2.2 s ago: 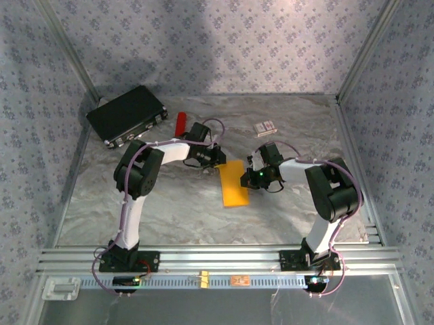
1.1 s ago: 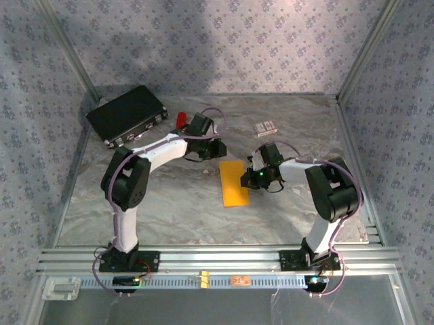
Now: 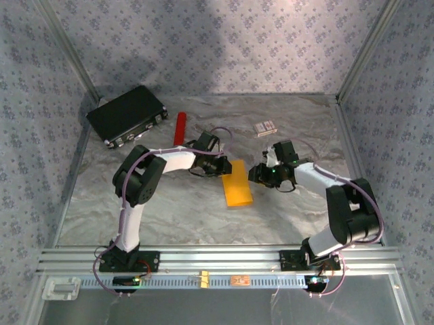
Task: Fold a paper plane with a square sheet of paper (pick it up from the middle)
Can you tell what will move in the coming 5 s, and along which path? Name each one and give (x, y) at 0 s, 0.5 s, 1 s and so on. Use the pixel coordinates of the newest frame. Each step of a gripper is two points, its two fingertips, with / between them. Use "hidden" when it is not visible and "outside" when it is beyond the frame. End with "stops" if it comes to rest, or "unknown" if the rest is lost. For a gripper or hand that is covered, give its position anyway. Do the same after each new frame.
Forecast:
robot's left gripper: (230, 174)/(231, 173) (230, 174)/(231, 173) (230, 174)/(231, 173) (230, 174)/(232, 173) (230, 174)/(232, 173) (228, 168)/(236, 167) (222, 185)/(229, 187) (230, 188)/(239, 193) (238, 193)/(246, 202) (238, 192)/(247, 202) (240, 194)/(244, 198)
robot's right gripper: (248, 179)/(255, 182) (248, 191)/(255, 194) (244, 188)/(249, 191) (243, 185)/(247, 188) (244, 186)/(246, 186) (245, 183)/(245, 183) (243, 181)/(243, 181) stops

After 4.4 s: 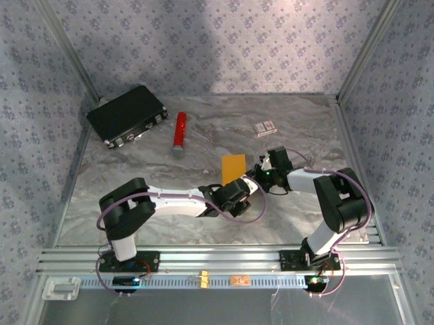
robot's left gripper: (237, 193)/(246, 203) (240, 193)/(244, 198) (241, 195)/(241, 195) (242, 191)/(242, 191) (243, 190)/(244, 190) (241, 186)/(245, 188) (241, 185)/(244, 187) (242, 187)/(242, 187) (240, 184)/(240, 184) (238, 184)/(239, 184) (234, 183)/(234, 183)
robot's right gripper: (242, 181)/(243, 181) (242, 180)/(243, 181) (244, 179)/(246, 181) (255, 175)/(258, 178) (247, 185)/(247, 185) (245, 184)/(246, 184) (245, 184)/(246, 184) (245, 184)/(246, 184) (246, 188)/(246, 188) stops

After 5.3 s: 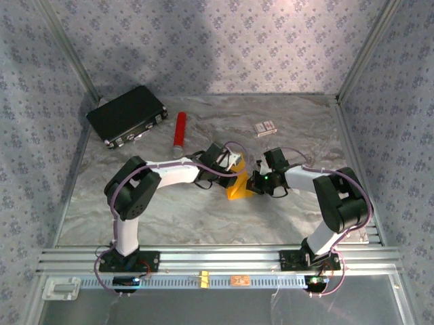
robot's right gripper: (247, 189)/(247, 189) (247, 189)/(247, 189) (247, 189)/(247, 189) (247, 189)/(247, 189) (247, 189)/(247, 189) (247, 189)/(247, 189) (247, 189)/(247, 189) (247, 189)/(247, 189) (251, 189)/(252, 189) (252, 184)/(254, 185) (257, 180)/(258, 181)

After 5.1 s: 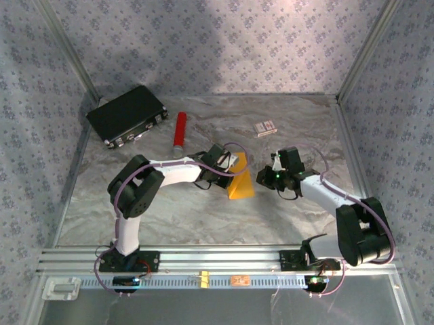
robot's right gripper: (257, 179)/(258, 180) (256, 177)/(257, 177) (254, 177)/(255, 178) (246, 181)/(247, 181) (239, 176)/(239, 176) (241, 176)/(241, 176) stops

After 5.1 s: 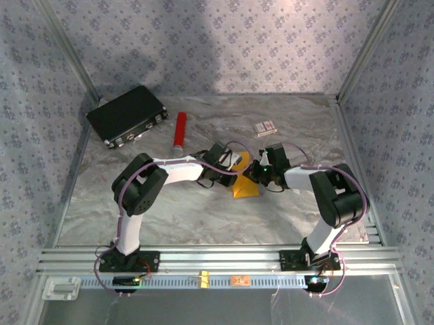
robot's left gripper: (234, 181)/(234, 181) (234, 181)/(235, 181) (235, 181)/(235, 181) (235, 181)/(235, 181) (235, 181)/(235, 181) (227, 177)/(233, 179) (239, 174)/(239, 174) (245, 185)/(245, 185) (246, 188)/(246, 188) (243, 191)/(243, 191) (241, 194)/(241, 194)
robot's right gripper: (243, 174)/(243, 174) (247, 175)/(247, 175) (253, 171)/(254, 172) (249, 169)/(249, 169) (245, 179)/(246, 179) stops

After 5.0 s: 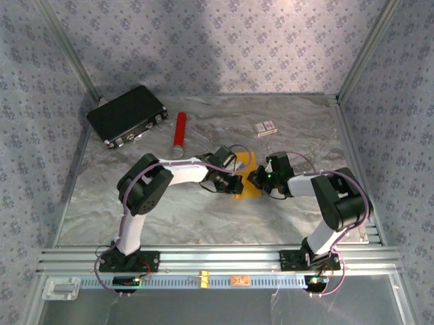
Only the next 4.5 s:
robot's left gripper: (241, 194)/(241, 194) (238, 196)/(238, 196) (234, 198)/(234, 198) (244, 186)/(244, 186) (240, 191)/(240, 191) (240, 191)/(240, 191) (240, 191)/(240, 191) (240, 191)/(240, 191) (239, 191)/(239, 191) (245, 183)/(246, 183)
robot's right gripper: (248, 179)/(248, 179) (248, 179)/(248, 179) (248, 179)/(248, 179) (248, 179)/(248, 179) (249, 180)/(249, 180) (244, 184)/(244, 184) (253, 177)/(253, 177) (259, 170)/(259, 170) (250, 178)/(250, 178) (250, 178)/(250, 178)

